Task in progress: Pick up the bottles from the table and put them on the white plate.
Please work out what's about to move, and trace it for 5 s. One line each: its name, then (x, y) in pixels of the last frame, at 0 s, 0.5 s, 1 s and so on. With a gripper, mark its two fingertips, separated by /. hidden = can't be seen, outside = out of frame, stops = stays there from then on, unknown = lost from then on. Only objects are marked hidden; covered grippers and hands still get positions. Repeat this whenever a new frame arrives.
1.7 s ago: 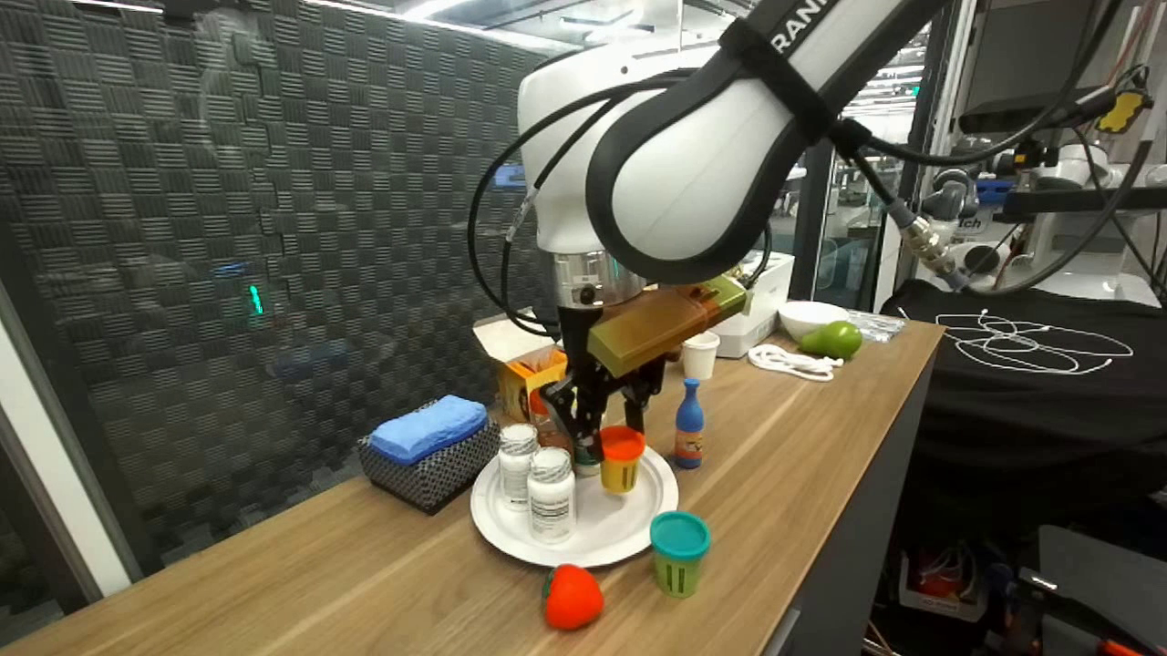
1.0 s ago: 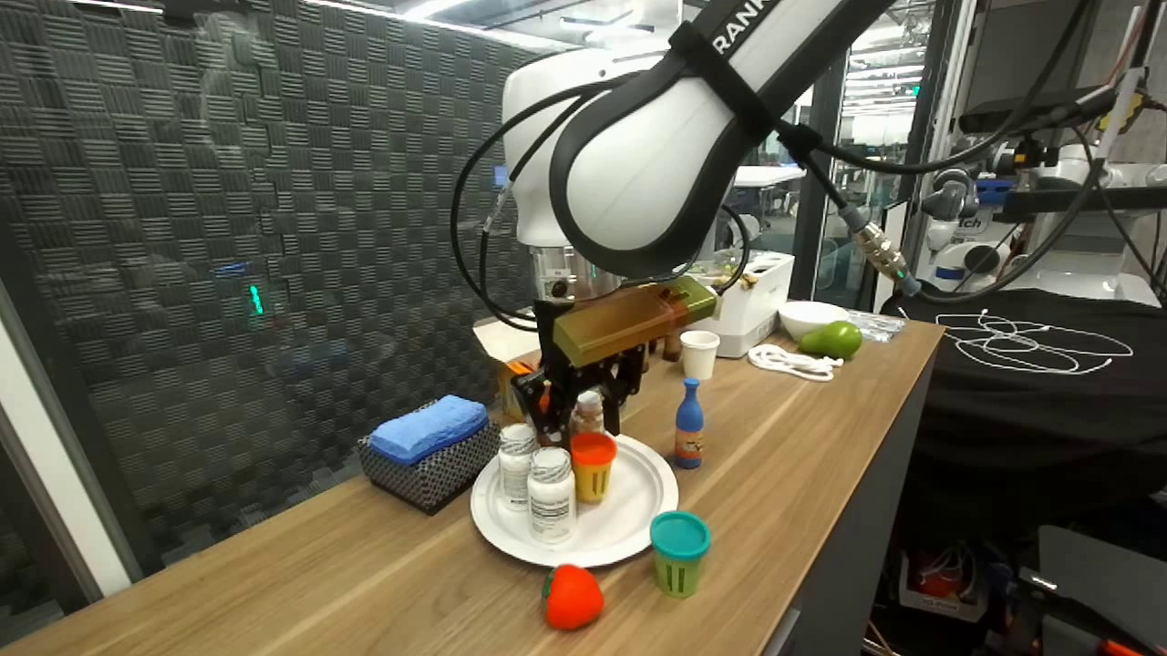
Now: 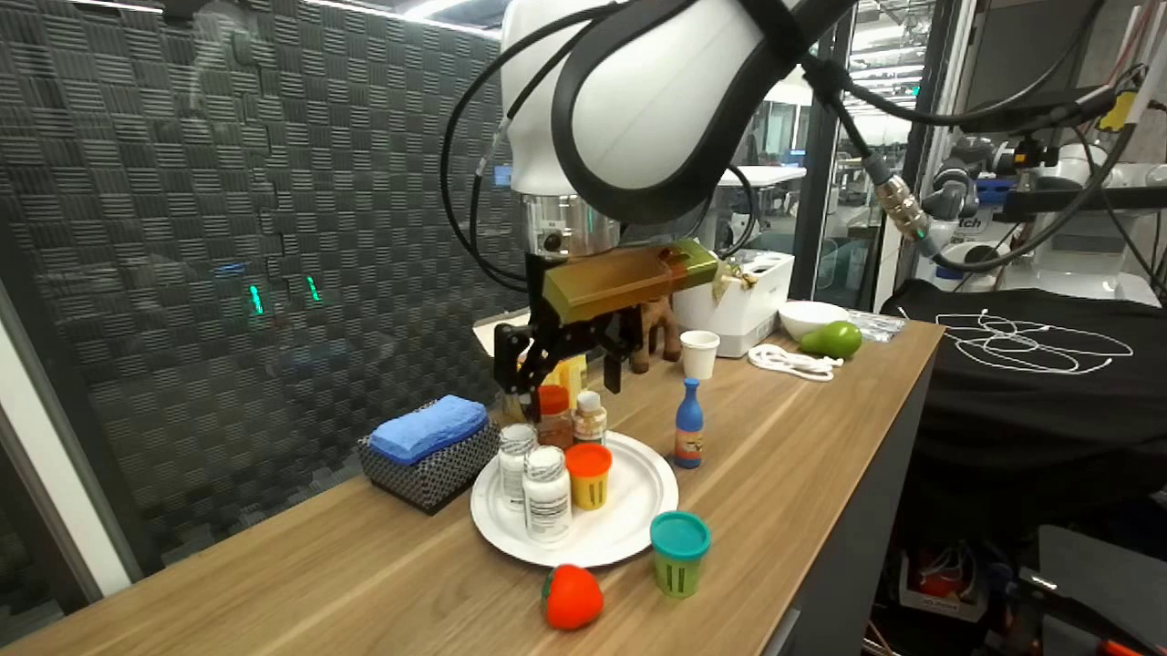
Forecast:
green tub with teal lid: (678, 552) (678, 552) (678, 552) (678, 552) (678, 552) (682, 541) (674, 512) (658, 478) (646, 451) (639, 447) (632, 456)
gripper: (609, 390)/(538, 418) (657, 401)/(574, 429) (721, 478)/(636, 513) (721, 499)/(637, 534) (718, 525)/(642, 554) (707, 535)/(659, 553) (706, 483)/(659, 496) (688, 464)/(645, 476) (666, 438)/(624, 449) (659, 438)/(618, 446) (661, 434)/(612, 444)

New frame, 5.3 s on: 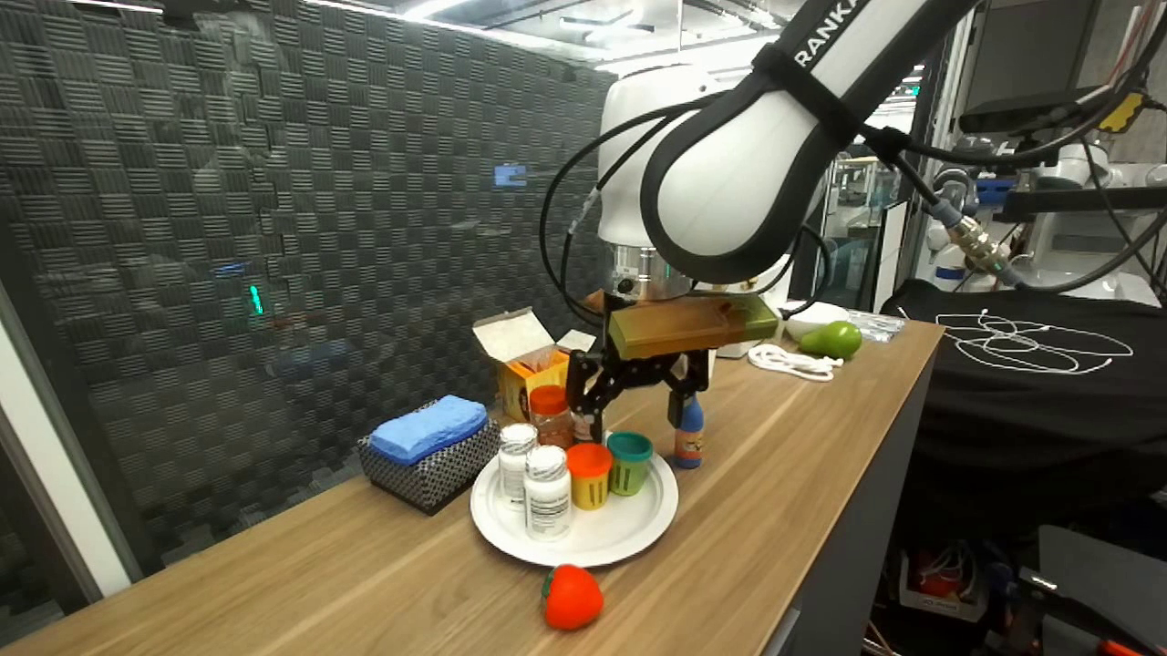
blue toy bottle: (689, 428) (689, 428) (689, 428) (689, 428) (689, 428) (689, 428) (688, 428) (679, 418) (664, 409) (655, 433) (646, 457)
gripper: (671, 425)/(600, 439) (664, 415)/(592, 429) (658, 354)/(585, 368) (705, 351)/(636, 370) (711, 371)/(644, 385) (712, 384)/(651, 395) (693, 394)/(672, 398) (687, 390)/(672, 392) (669, 359)/(652, 362) (667, 387)/(650, 390) (650, 417)/(633, 421)

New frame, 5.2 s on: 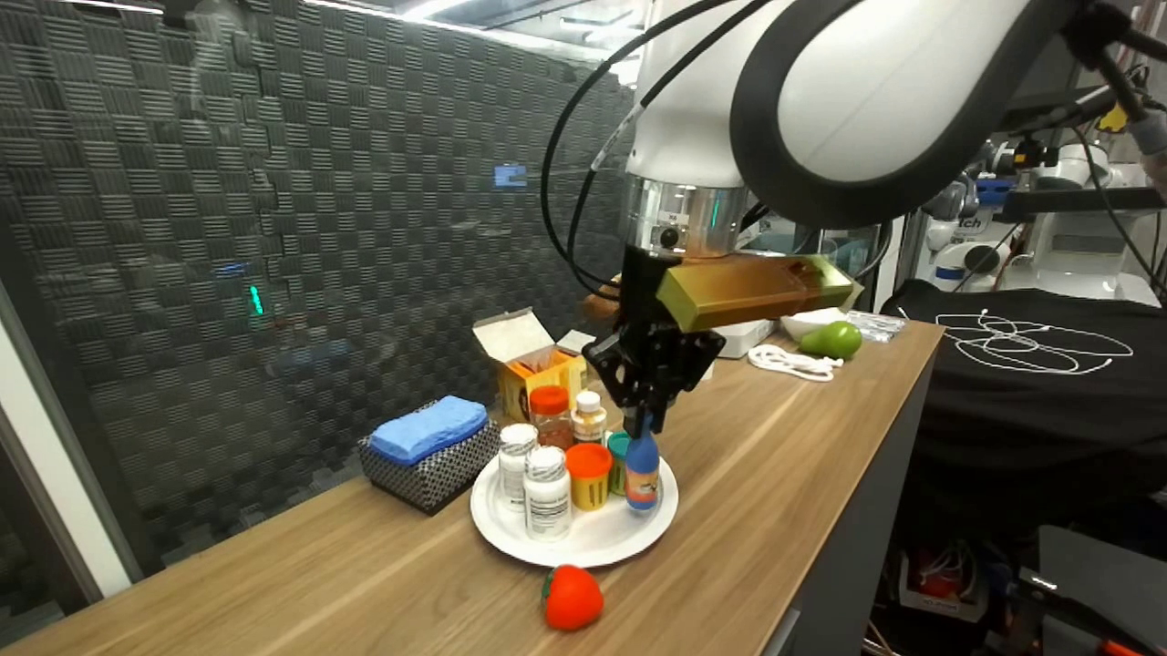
gripper: (650, 428)/(634, 432) (637, 442)/(621, 446) (635, 438)/(620, 443) (647, 435)/(613, 447) (662, 418)/(588, 444) (673, 421)/(580, 447) (647, 507)/(542, 526) (618, 552)/(508, 568) (623, 574)/(514, 598) (616, 573)/(515, 604) (591, 602)/(537, 621)

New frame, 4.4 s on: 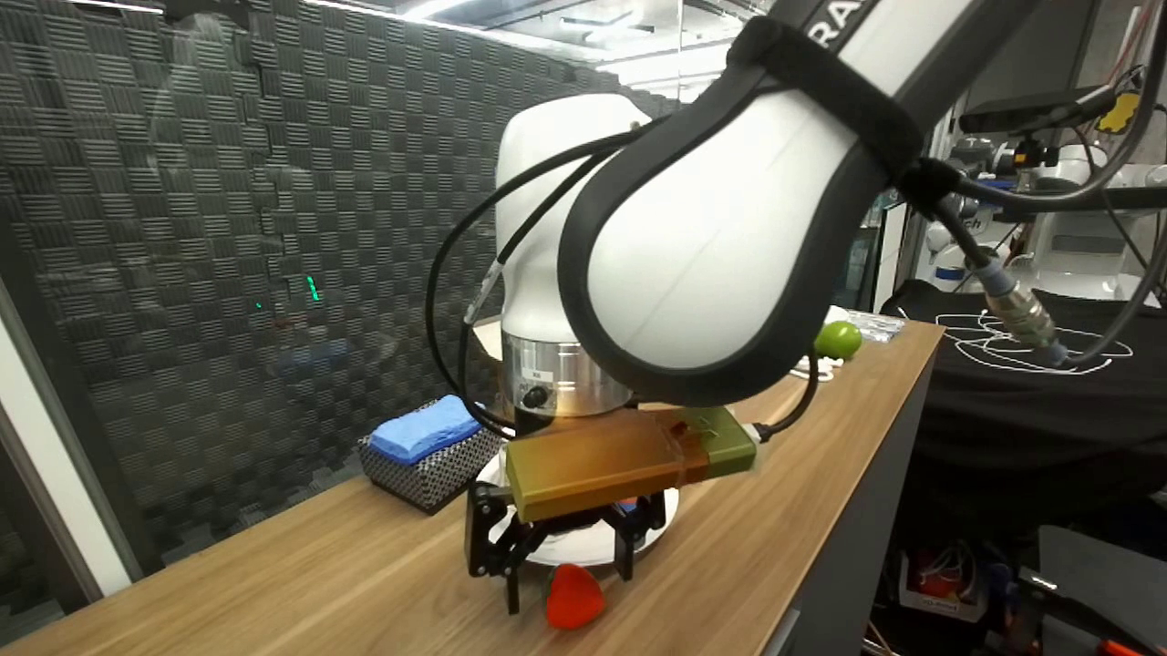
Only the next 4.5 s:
red toy strawberry: (571, 596) (563, 611) (557, 602) (574, 533) (615, 497) (621, 513) (614, 508) stops
gripper: (618, 573)/(516, 604) (596, 596)/(536, 616) (580, 627)/(522, 648) (601, 512)/(551, 528) (635, 499)/(589, 514) (641, 515)/(595, 532) (636, 504)/(591, 522) (627, 480)/(563, 503) (640, 481)/(552, 509) (714, 385)/(626, 416)

